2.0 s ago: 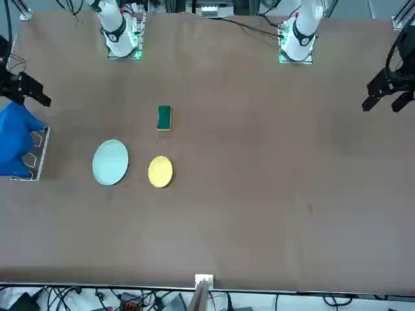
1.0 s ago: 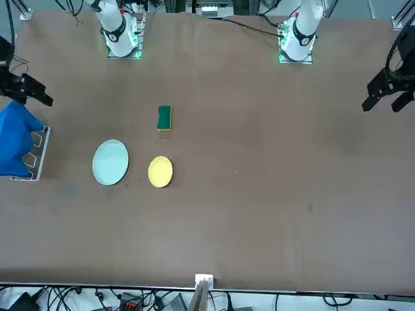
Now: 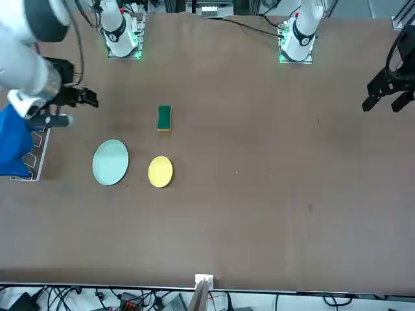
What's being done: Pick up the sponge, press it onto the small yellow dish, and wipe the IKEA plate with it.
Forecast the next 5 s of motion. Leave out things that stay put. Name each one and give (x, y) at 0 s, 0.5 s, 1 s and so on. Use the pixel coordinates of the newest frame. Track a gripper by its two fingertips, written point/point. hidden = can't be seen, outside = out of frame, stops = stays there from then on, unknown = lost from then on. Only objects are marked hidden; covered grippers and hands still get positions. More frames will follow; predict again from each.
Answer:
left gripper: (97, 106)/(75, 106) (129, 106)/(110, 106) (148, 110)/(131, 111) (159, 115)/(144, 115) (167, 116)/(153, 116) (172, 117)/(157, 117) (173, 117)/(158, 117) (172, 117)/(159, 117) (171, 117)/(159, 117) stops

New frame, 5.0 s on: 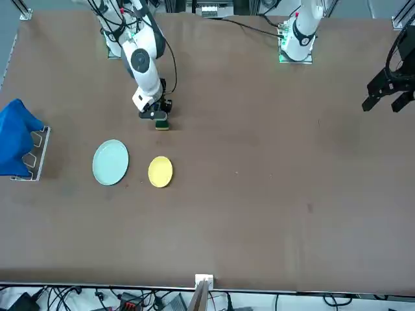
green and yellow sponge: (163, 117) (160, 117) (156, 122) (153, 136) (151, 149) (153, 157) (155, 166) (157, 166) (158, 167) (160, 170) (161, 171)
left gripper: (169, 117)/(158, 117) (166, 116)/(154, 116) (162, 121)/(150, 121) (159, 134)/(146, 134) (157, 147)/(144, 147) (159, 155)/(146, 155) (161, 164)/(148, 164) (163, 164)/(150, 164) (165, 166)/(152, 166) (167, 169)/(154, 169) (167, 170)/(155, 170)

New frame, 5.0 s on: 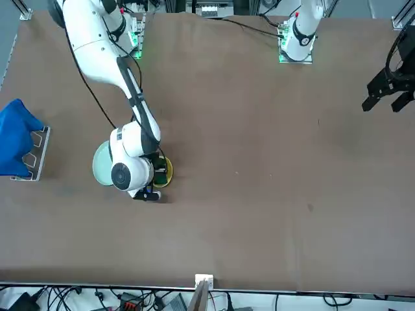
green and yellow sponge: (161, 171) (161, 171) (161, 171) (161, 171) (160, 173) (148, 171) (132, 169) (118, 166) (112, 160) (111, 156) (108, 156)
left gripper: (167, 170)/(155, 170) (167, 170)/(155, 170) (167, 170)/(155, 170) (167, 171)/(155, 171) (167, 171)/(154, 171) (155, 169)/(142, 169) (139, 166)/(126, 167) (124, 163)/(112, 164) (118, 158)/(106, 160) (118, 155)/(105, 156) (114, 154)/(102, 156)

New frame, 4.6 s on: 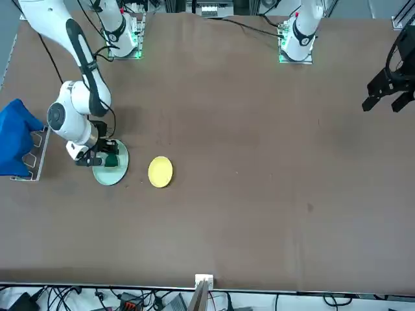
green and yellow sponge: (111, 155) (106, 156) (102, 158) (102, 162) (106, 170) (113, 169) (121, 164) (119, 159) (111, 157) (105, 159) (100, 165)
left gripper: (117, 154)/(105, 155) (113, 155)/(101, 156) (109, 156)/(96, 158) (108, 160)/(96, 163) (112, 168)/(100, 170) (119, 166)/(107, 169) (127, 162)/(115, 164) (125, 157)/(113, 160) (118, 155)/(105, 158) (112, 156)/(99, 159) (107, 163)/(94, 166)

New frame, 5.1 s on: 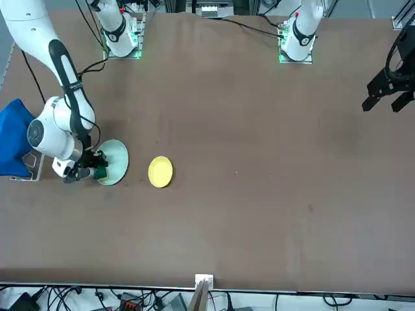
green and yellow sponge: (99, 167) (106, 171) (113, 171) (117, 166) (114, 159) (108, 161) (101, 165) (112, 162) (125, 155) (149, 138) (168, 125)
left gripper: (106, 165)/(93, 168) (113, 168)/(100, 171) (120, 168)/(107, 171) (123, 163)/(111, 166) (120, 156)/(108, 160) (114, 158)/(102, 161) (107, 163)/(95, 166) (118, 159)/(106, 162) (132, 153)/(119, 155) (155, 137)/(143, 137) (174, 124)/(162, 123)

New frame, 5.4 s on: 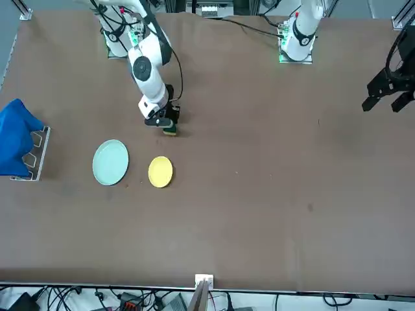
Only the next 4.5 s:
green and yellow sponge: (171, 123) (170, 118) (170, 113) stops
left gripper: (176, 122)/(165, 121) (176, 118)/(164, 116) (176, 113)/(164, 111) (177, 111)/(164, 109) (178, 110)/(163, 109) (178, 112)/(162, 110) (169, 115)/(152, 113) (150, 122)/(131, 121) (108, 141)/(84, 138) (62, 150)/(36, 146)

